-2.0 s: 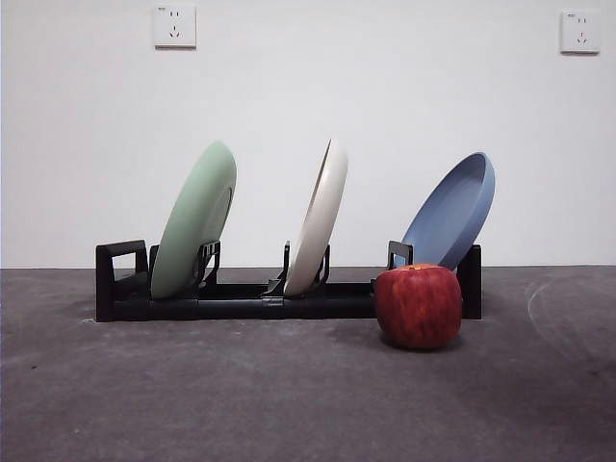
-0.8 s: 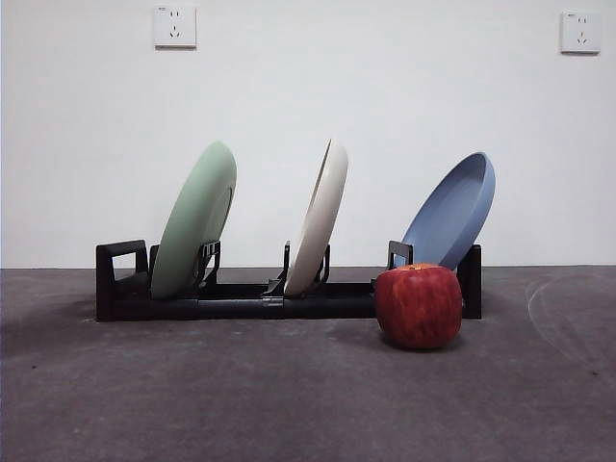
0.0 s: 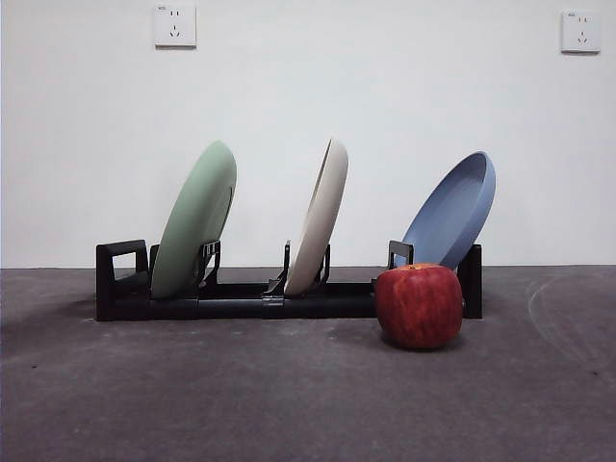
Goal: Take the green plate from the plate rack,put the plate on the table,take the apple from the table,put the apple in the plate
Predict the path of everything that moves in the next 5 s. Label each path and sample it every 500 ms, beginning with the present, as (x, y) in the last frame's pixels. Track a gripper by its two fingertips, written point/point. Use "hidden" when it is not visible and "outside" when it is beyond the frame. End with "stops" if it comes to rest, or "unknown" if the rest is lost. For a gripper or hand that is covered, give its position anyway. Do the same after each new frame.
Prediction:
green plate: (193, 219) (193, 219) (193, 219) (193, 219) (193, 219) (195, 155) (169, 73) (172, 57) (244, 7) (251, 36) (152, 174)
left gripper: outside (144, 41)/(198, 2) (183, 116)/(237, 90) (201, 150)/(246, 137) (212, 153)/(235, 149) (226, 94)/(240, 95) (213, 14)/(224, 18) outside outside outside (230, 150)/(244, 159)

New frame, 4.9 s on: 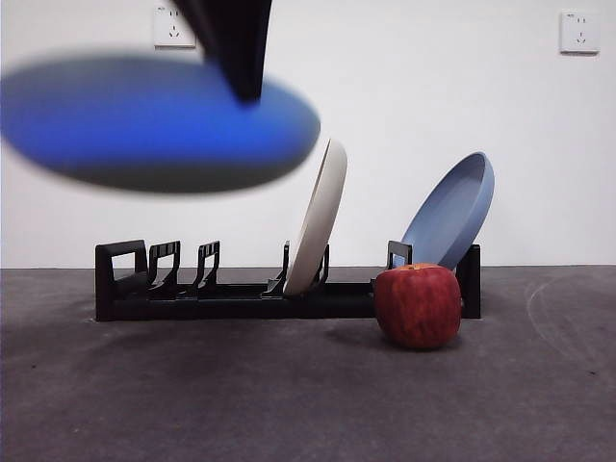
green plate: (159, 122) (136, 304) (133, 346) (137, 350) (143, 350) stops
red apple: (418, 306) (418, 306) (418, 306) (418, 306) (418, 306) (418, 306) (418, 306) (418, 306) (418, 306) (394, 257) (239, 273)
left gripper: (237, 94)/(250, 102) (214, 290)/(227, 301) (213, 339)/(227, 351) (214, 369)/(231, 381) (194, 292)/(231, 291) outside outside outside outside outside outside
right gripper: outside outside outside outside outside (491, 0)/(576, 11) (457, 71)/(548, 126) (375, 199)/(467, 228) (365, 293)/(453, 291) (353, 247)/(430, 242) (190, 259)/(285, 257)

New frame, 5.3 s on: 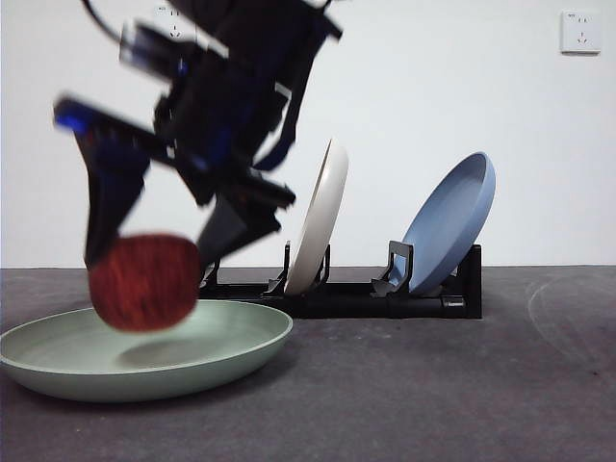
red apple: (144, 282) (161, 310) (156, 314) stops
right gripper: (90, 267)/(195, 266) (107, 301)/(210, 291) (91, 301)/(210, 304) (120, 172)/(236, 195) outside outside outside outside outside outside outside

